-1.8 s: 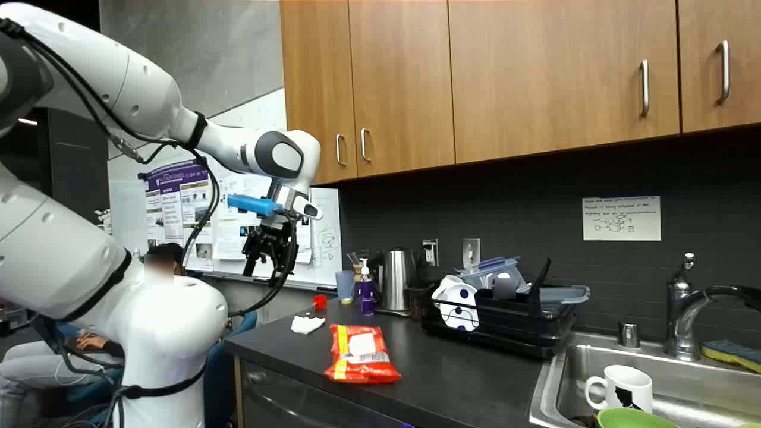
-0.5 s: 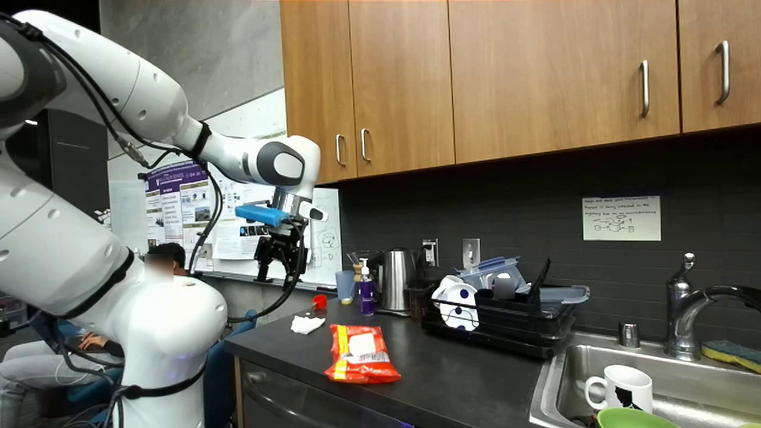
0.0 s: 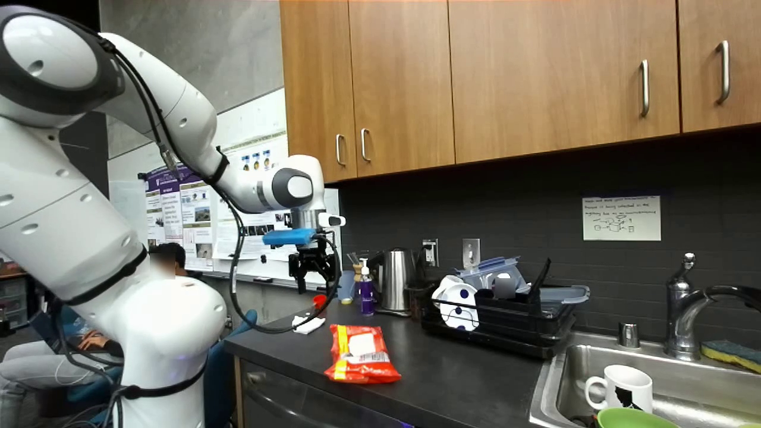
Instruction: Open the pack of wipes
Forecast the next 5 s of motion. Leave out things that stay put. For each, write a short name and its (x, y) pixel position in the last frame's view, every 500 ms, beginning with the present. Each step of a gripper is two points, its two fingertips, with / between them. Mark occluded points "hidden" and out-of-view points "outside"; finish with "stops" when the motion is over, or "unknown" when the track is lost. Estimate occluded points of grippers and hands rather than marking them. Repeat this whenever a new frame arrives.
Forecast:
red pack of wipes: (361, 355) (361, 355) (361, 355) (361, 355) (361, 355) (361, 355) (361, 355) (361, 355) (365, 355) (375, 355) (382, 354)
gripper: (330, 297)/(304, 294) (348, 294)/(321, 297) (356, 294)/(328, 301) (372, 303)/(344, 314) (379, 318)/(350, 330) (378, 328)/(348, 341) (377, 334)/(346, 346) (376, 334)/(346, 346) (379, 335)/(350, 346) (375, 341)/(364, 345) (373, 340)/(369, 342)

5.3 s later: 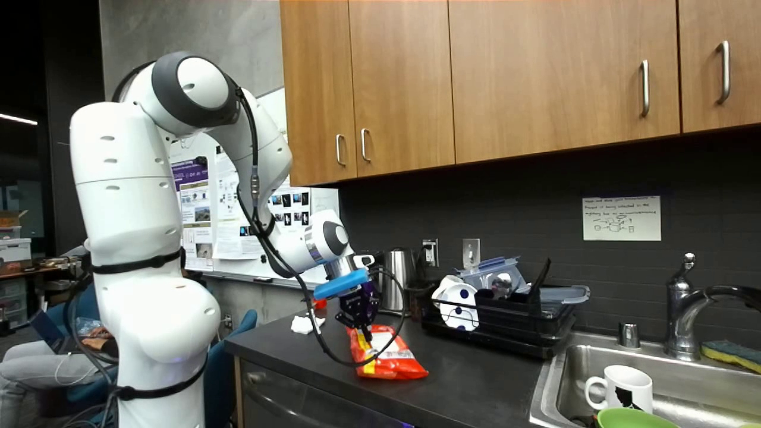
gripper: (372, 340)/(371, 340) (374, 338)/(372, 338) (382, 334)/(364, 340) (384, 336)/(364, 343) (383, 342)/(366, 347) (378, 343)/(372, 345) (377, 342)/(374, 343) (378, 341)/(375, 342) (380, 338)/(377, 339) (382, 333)/(379, 334) (386, 326)/(383, 327)

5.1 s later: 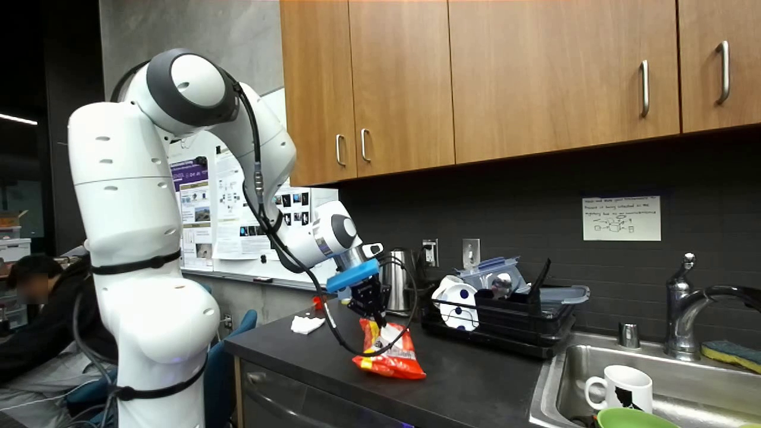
gripper: (386, 325)/(383, 326) (391, 319)/(388, 320) (397, 317)/(393, 319) (400, 318)/(381, 327) (397, 323)/(377, 332) (391, 330)/(381, 334) (383, 333)/(382, 334) (383, 333)/(382, 334) (386, 328)/(385, 329) (390, 322)/(389, 322) (397, 315)/(396, 316)

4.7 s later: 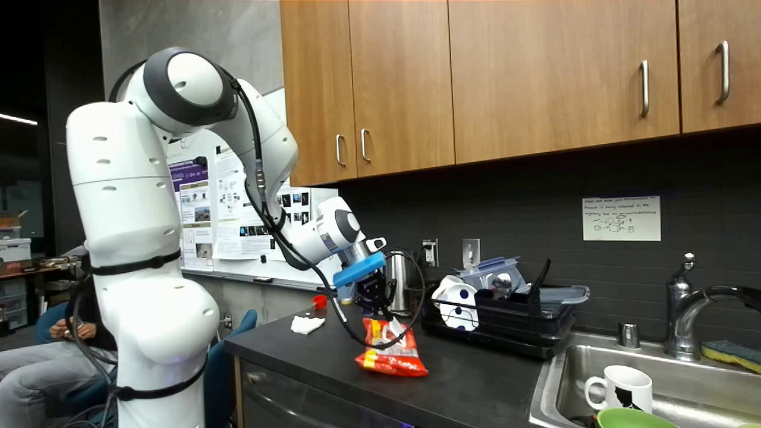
red pack of wipes: (391, 350) (391, 350) (390, 350) (389, 350) (385, 350) (381, 350) (374, 350) (366, 348) stops
gripper: (393, 319)/(391, 320) (400, 314)/(399, 315) (411, 314)/(409, 314) (420, 318)/(419, 318) (423, 327)/(422, 327) (422, 336)/(421, 337) (421, 339)/(418, 340) (423, 328)/(405, 334) (417, 308)/(387, 317) (406, 303)/(376, 311) (390, 301)/(360, 304)

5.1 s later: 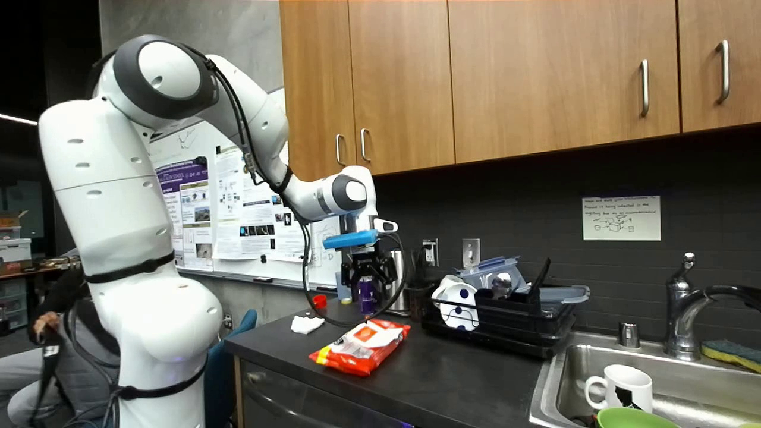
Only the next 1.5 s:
gripper: (387, 300)/(357, 302) (379, 299)/(349, 299) (371, 293)/(343, 291) (368, 290)/(340, 287)

